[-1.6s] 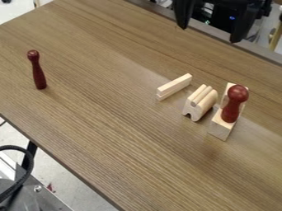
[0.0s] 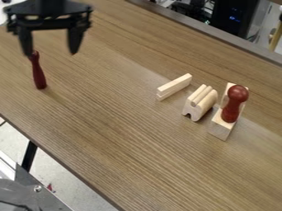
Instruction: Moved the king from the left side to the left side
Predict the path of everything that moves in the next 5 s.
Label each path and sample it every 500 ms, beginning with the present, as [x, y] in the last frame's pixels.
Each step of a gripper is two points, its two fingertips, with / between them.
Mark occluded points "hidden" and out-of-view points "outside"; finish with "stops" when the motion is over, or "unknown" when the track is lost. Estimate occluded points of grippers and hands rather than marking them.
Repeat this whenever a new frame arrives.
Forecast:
slender dark red wooden chess king: [38, 71] [38, 71] [37, 71] [41, 60] [111, 56] [196, 55] [253, 60] [267, 75] [280, 90] [279, 102] [277, 106]
black robot gripper: [29, 56]/[73, 54] [14, 69]/[53, 63] [16, 68]/[44, 63] [28, 54]/[45, 50] [99, 46]/[118, 45] [187, 41]/[207, 44] [245, 45]/[264, 51] [261, 63]/[273, 69] [277, 81]/[280, 87] [272, 91]/[280, 100] [264, 90]/[280, 105]

